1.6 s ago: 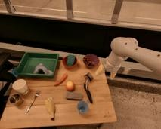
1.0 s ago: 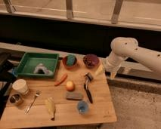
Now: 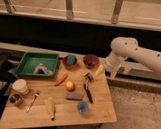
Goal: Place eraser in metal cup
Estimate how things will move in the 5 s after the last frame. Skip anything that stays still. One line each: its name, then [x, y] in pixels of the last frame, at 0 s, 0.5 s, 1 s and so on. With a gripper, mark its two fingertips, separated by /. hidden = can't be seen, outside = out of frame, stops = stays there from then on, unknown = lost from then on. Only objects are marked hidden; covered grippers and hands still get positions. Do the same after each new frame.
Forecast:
robot's right gripper: [97, 76]/[112, 78] [97, 76]/[112, 78] [88, 79]/[103, 78] [75, 86]/[89, 82] [68, 91]/[81, 84] [66, 92]/[78, 84] [63, 95]/[74, 86] [63, 95]/[74, 86] [65, 97]/[76, 88] [67, 98]/[77, 89] [65, 100]/[75, 91]

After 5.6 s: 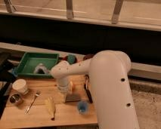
gray rectangular eraser: [72, 98] [71, 96] [68, 90] [55, 82] [49, 79] [46, 79] [33, 80] [20, 86] [18, 86] [14, 89] [8, 92]
robot's right gripper: [66, 99]/[69, 96] [66, 94]/[67, 94] [62, 87]/[63, 87] [50, 78]/[51, 78] [45, 76]/[45, 75] [43, 75]/[43, 74] [28, 76]/[28, 76] [14, 81]/[15, 80] [12, 82]/[13, 81] [7, 84]/[8, 84] [1, 88]/[1, 87]

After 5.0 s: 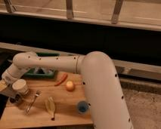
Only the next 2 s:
gray rectangular eraser: [8, 92] [10, 94] [11, 96] stops
robot's right gripper: [1, 88]/[1, 87] [2, 91]/[3, 90] [2, 93]/[7, 89] [2, 96]/[11, 87] [1, 96]/[10, 87]

